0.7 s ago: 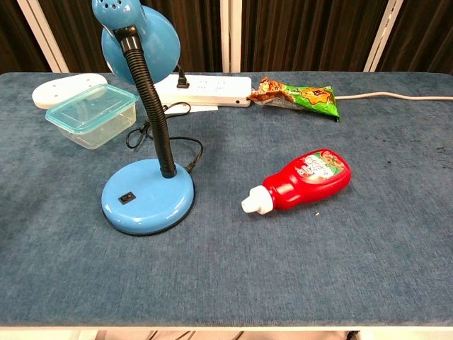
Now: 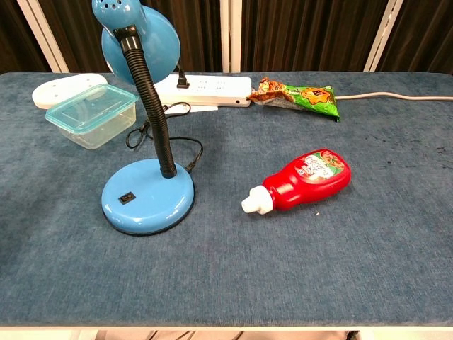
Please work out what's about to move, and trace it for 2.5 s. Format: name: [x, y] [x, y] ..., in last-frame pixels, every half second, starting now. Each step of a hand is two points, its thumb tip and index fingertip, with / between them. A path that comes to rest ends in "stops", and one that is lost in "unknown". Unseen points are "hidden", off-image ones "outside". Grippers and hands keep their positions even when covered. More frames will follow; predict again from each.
left hand: outside [14, 211]/[57, 145] [72, 248]/[127, 189] [71, 249]/[125, 196] [72, 249]/[124, 201] [74, 244]/[121, 203]

